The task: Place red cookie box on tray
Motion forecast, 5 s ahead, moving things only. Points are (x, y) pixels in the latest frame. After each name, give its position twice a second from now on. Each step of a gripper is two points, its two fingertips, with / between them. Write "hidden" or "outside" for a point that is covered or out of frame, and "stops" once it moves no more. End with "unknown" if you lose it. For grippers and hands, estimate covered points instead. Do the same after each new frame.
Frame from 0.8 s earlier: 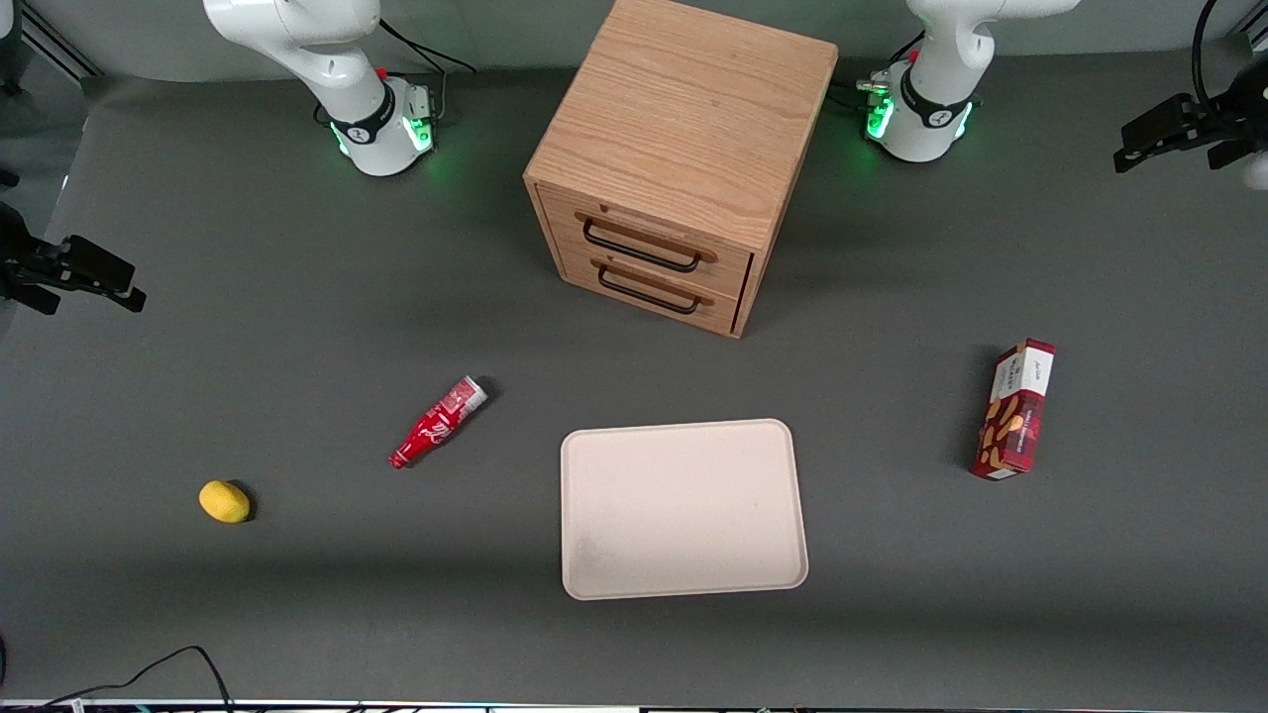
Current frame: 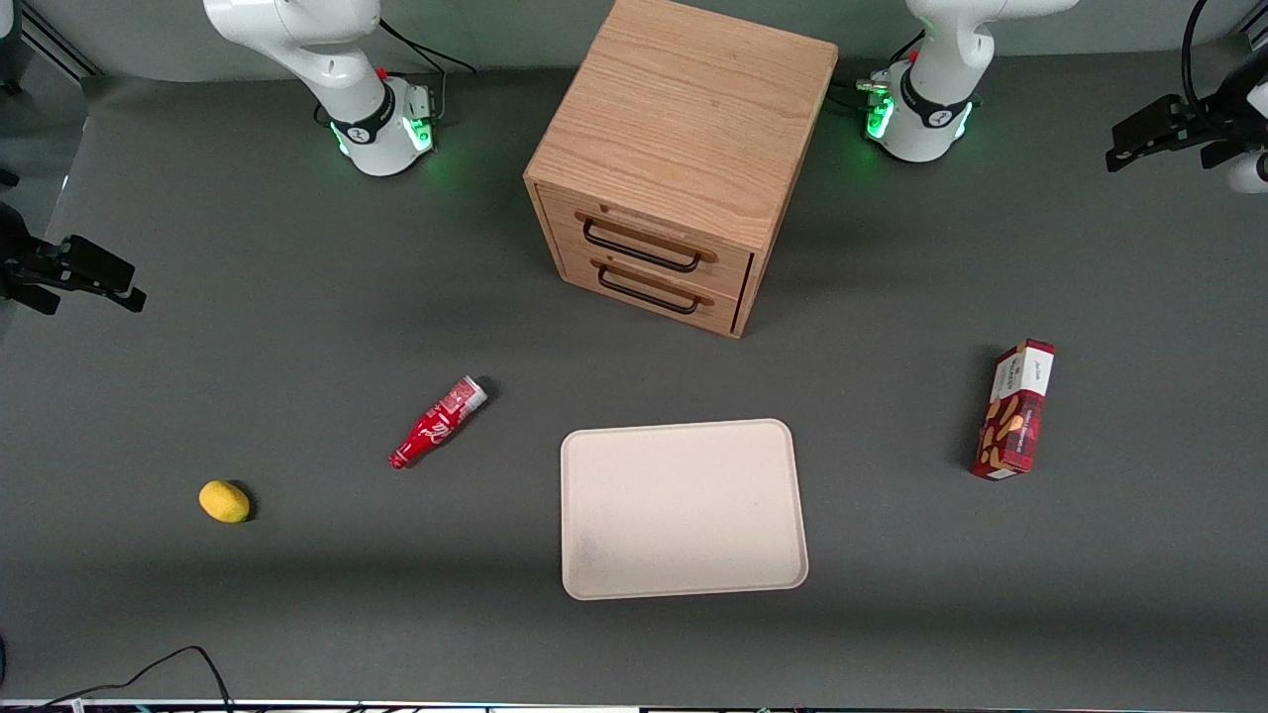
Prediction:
red cookie box: (1012, 410) (1012, 410) (1012, 410) (1012, 410) (1012, 410) (1012, 410) (1012, 410) (1025, 411) (1101, 378) (1064, 384) (964, 414)
gripper: (1108, 165)/(1196, 162) (1148, 194)/(1238, 199) (1089, 320)/(1159, 343) (1022, 372)/(1079, 395) (996, 388)/(1049, 409) (993, 389)/(1043, 409) (1005, 398)/(1020, 404) (1011, 399)/(1025, 405) (1086, 374)/(1103, 380) (1092, 300)/(1114, 302) (905, 342)/(925, 341)

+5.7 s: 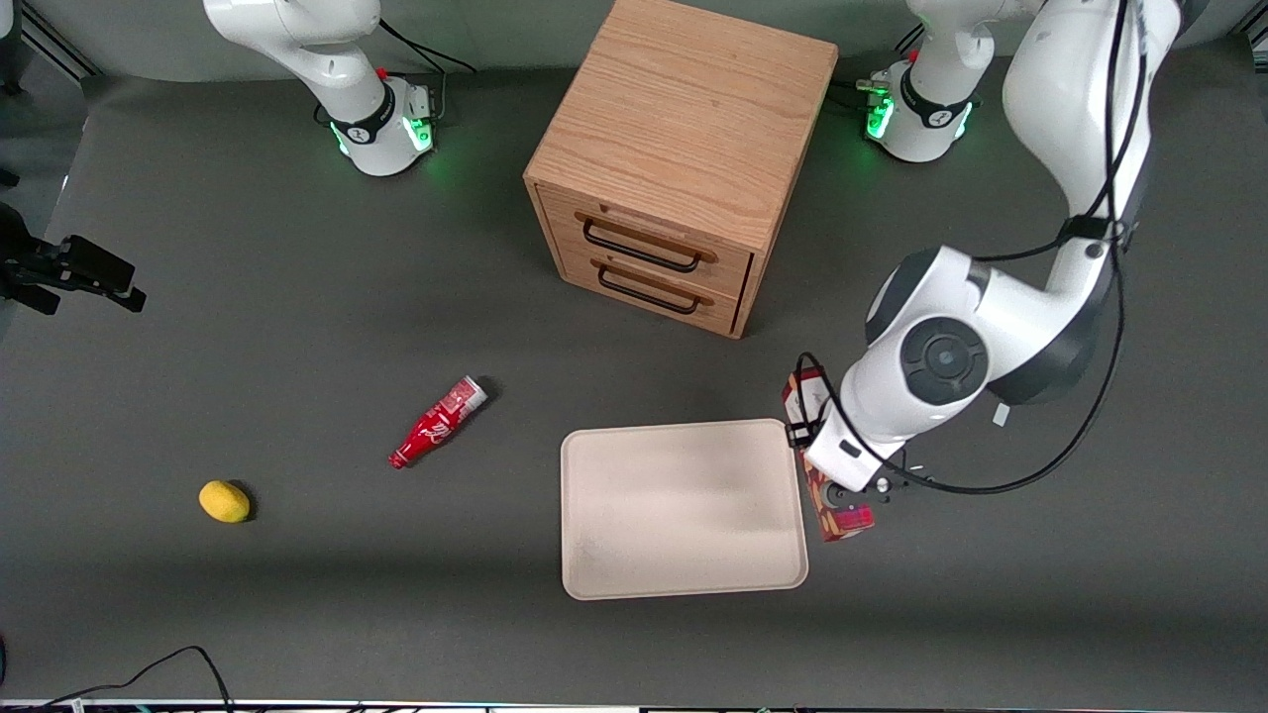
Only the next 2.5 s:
red cookie box: (828, 456) (788, 476) (782, 482) stops
gripper: (811, 442)/(828, 440) (775, 464)/(790, 462) (770, 468)/(785, 468) (762, 470)/(795, 469) (761, 474)/(818, 470) (817, 444)/(883, 431)

